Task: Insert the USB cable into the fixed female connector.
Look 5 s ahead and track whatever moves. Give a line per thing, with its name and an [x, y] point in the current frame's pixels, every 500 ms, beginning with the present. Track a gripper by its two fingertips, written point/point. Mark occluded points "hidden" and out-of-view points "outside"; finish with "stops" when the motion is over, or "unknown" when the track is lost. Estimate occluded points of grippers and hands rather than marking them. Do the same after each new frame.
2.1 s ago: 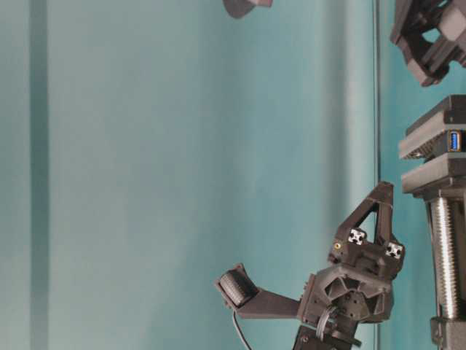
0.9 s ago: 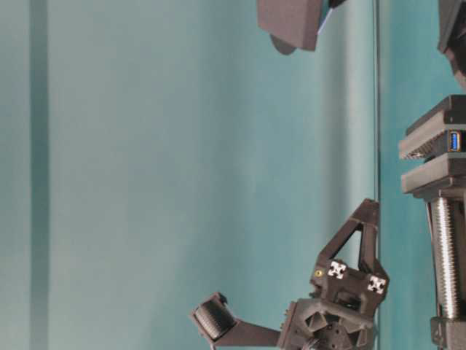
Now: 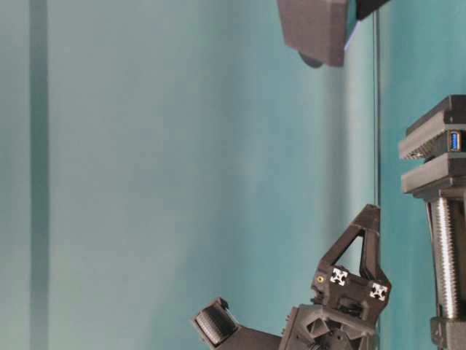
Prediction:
left gripper: [374, 207]/[372, 205] [375, 207]/[372, 205] [376, 207]/[373, 205] [377, 207]/[374, 204] [380, 208]/[377, 205] [381, 212]/[377, 209] [378, 217]/[374, 213] [377, 225]/[372, 222] [362, 259]/[356, 256] [357, 275]/[352, 272] [354, 283]/[348, 279]

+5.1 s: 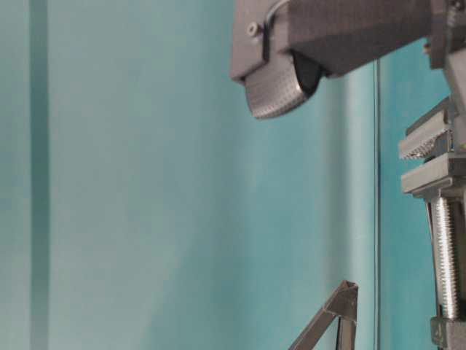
left gripper: [353, 285]/[347, 281] [353, 285]/[347, 281] [353, 285]/[347, 281] [355, 286]/[348, 282] [357, 288]/[350, 283] [359, 290]/[353, 285] [362, 293]/[356, 287] [365, 295]/[359, 290] [367, 302]/[360, 297] [362, 313]/[355, 307] [360, 316]/[353, 311]

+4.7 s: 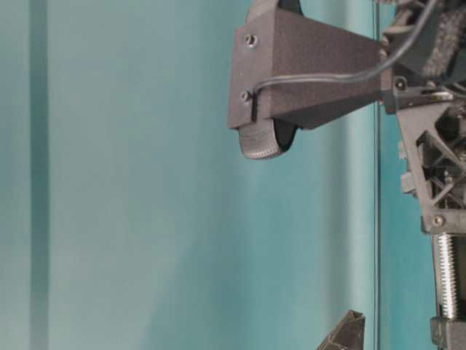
left gripper: [360, 316]/[353, 311] [360, 316]/[353, 311] [360, 316]/[353, 311] [360, 316]/[353, 311] [360, 316]/[353, 311] [360, 316]/[353, 311] [360, 317]/[353, 312] [360, 319]/[353, 313] [360, 320]/[353, 315] [371, 329]/[363, 323] [396, 338]/[387, 332]
right gripper: [462, 149]/[462, 131] [462, 149]/[462, 131] [462, 149]/[462, 131] [462, 152]/[462, 128] [462, 167]/[462, 113] [453, 168]/[453, 108] [445, 150]/[446, 95] [437, 105]/[442, 69] [429, 61]/[438, 44] [421, 19]/[433, 14] outside

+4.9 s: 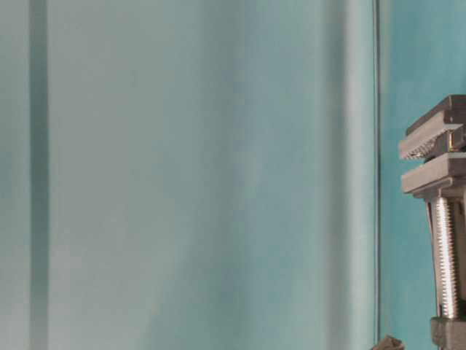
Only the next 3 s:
left gripper: [398, 343]/[390, 336] [386, 318]/[377, 312] [409, 315]/[398, 308] [437, 317]/[426, 309] [454, 319]/[443, 310] outside outside

